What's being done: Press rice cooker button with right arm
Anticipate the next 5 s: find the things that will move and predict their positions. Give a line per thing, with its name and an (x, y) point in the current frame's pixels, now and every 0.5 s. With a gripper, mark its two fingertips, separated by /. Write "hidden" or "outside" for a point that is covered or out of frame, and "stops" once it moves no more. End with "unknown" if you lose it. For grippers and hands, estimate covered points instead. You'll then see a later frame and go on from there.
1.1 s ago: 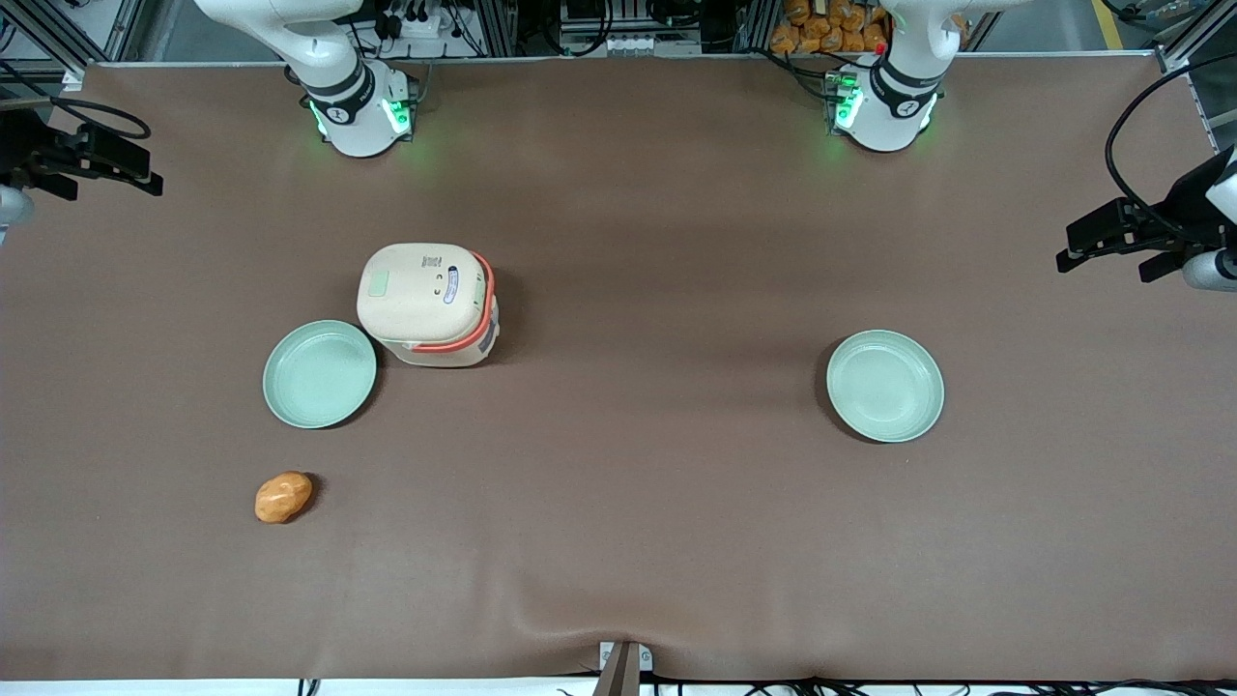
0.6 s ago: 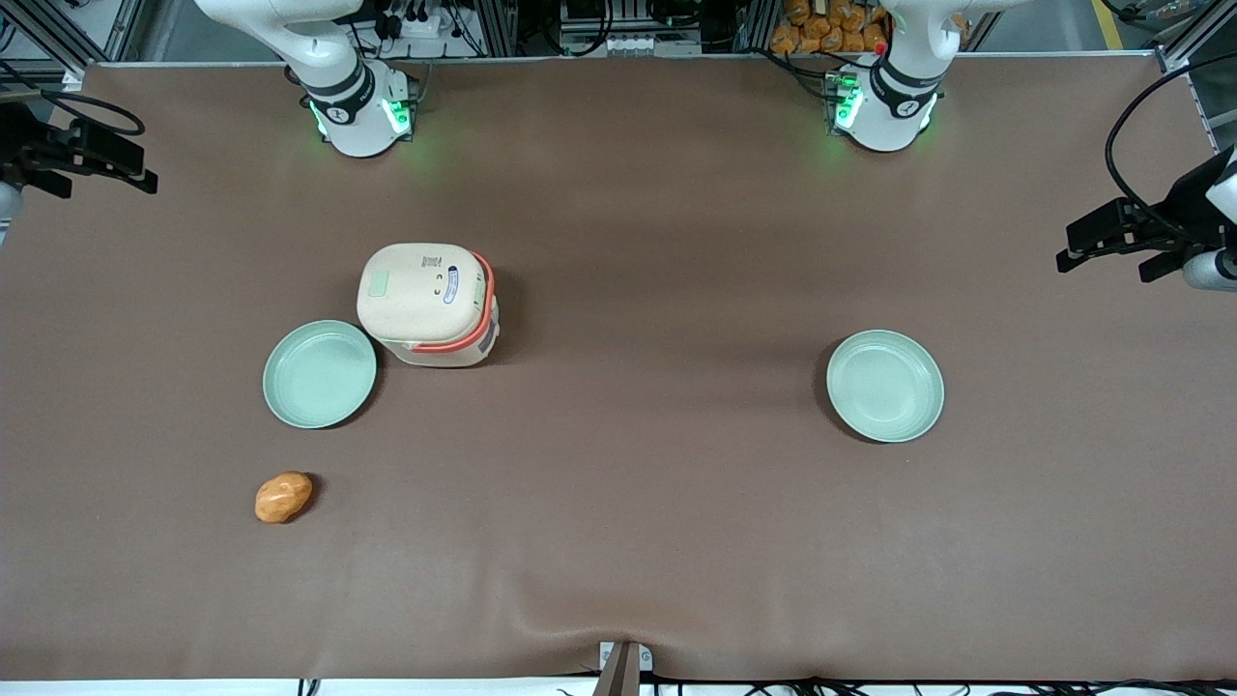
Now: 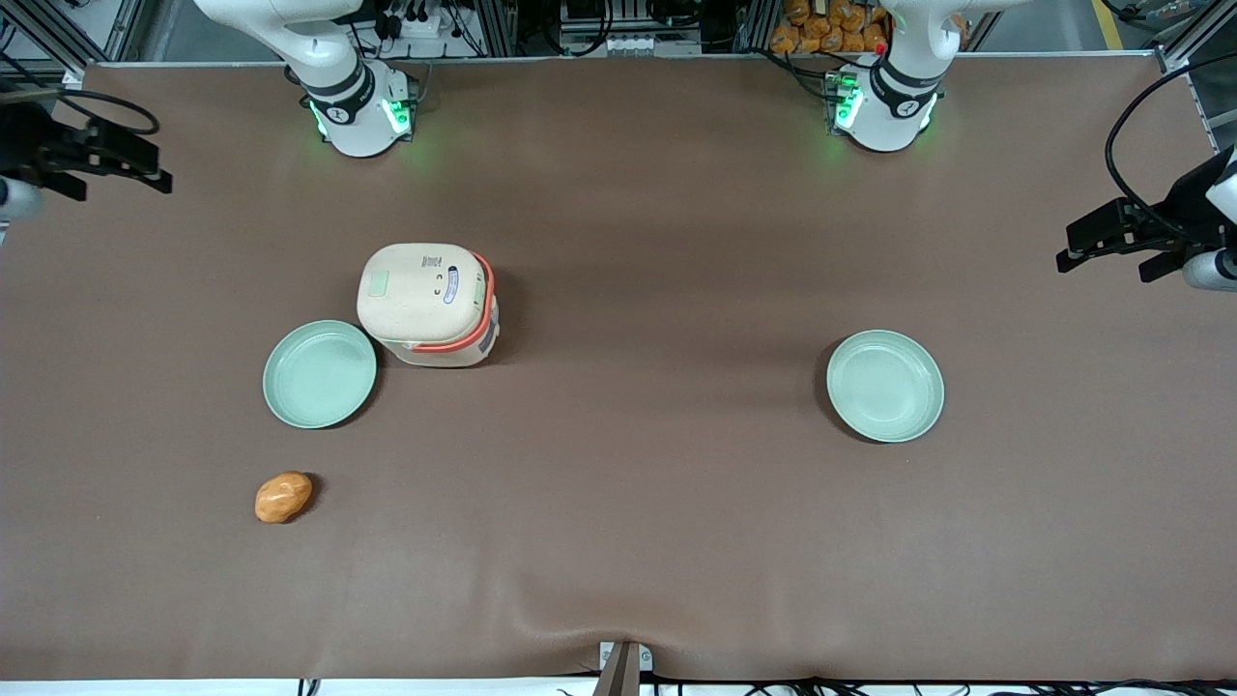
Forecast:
cream rice cooker lid: (421, 292) (421, 292) (421, 292) (421, 292) (421, 292) (421, 292) (421, 292) (420, 289) (418, 284) (425, 272) (450, 263)
gripper: (93, 194)/(171, 186) (224, 237)/(262, 229) (299, 255)/(312, 252) (348, 259)/(349, 259) (369, 275)/(369, 275) (375, 278)/(375, 278) (376, 278)/(377, 278) (378, 279)/(379, 279) (369, 284)/(373, 284) (344, 263)/(355, 261) (295, 257)/(334, 248)

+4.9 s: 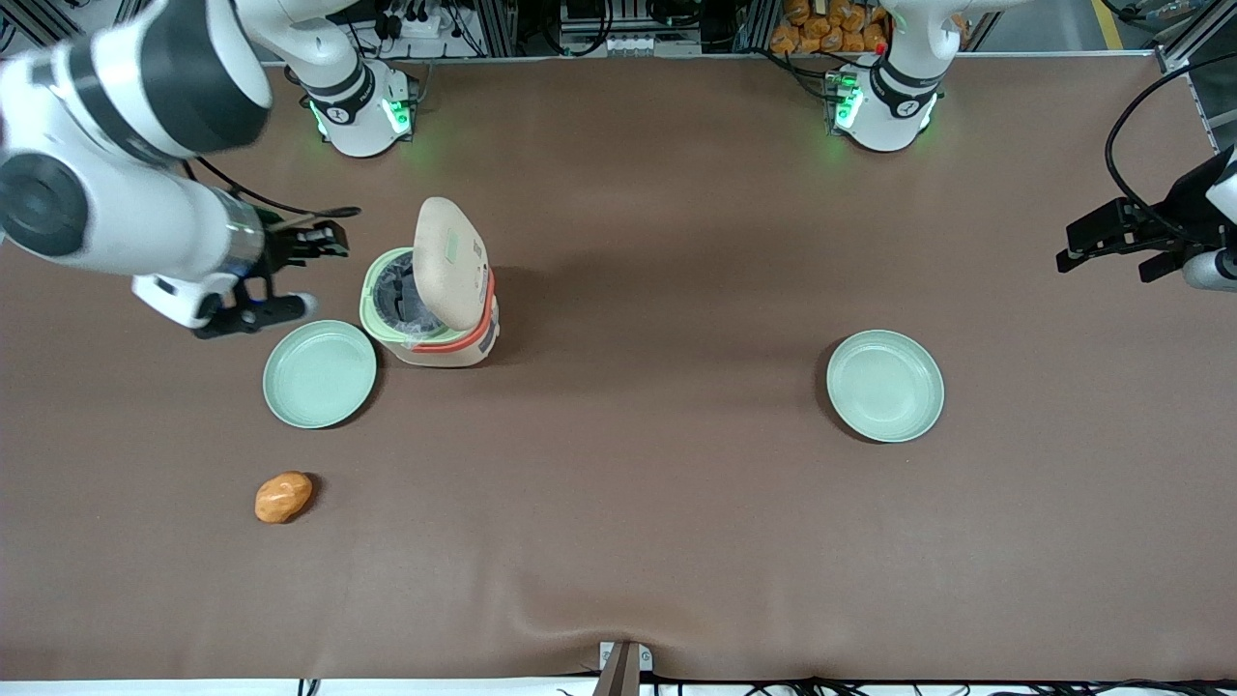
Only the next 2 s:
gripper: (307, 258)/(344, 249) (203, 250)/(275, 237) (47, 217)/(134, 210) (63, 226)/(147, 217) (85, 231)/(165, 226)

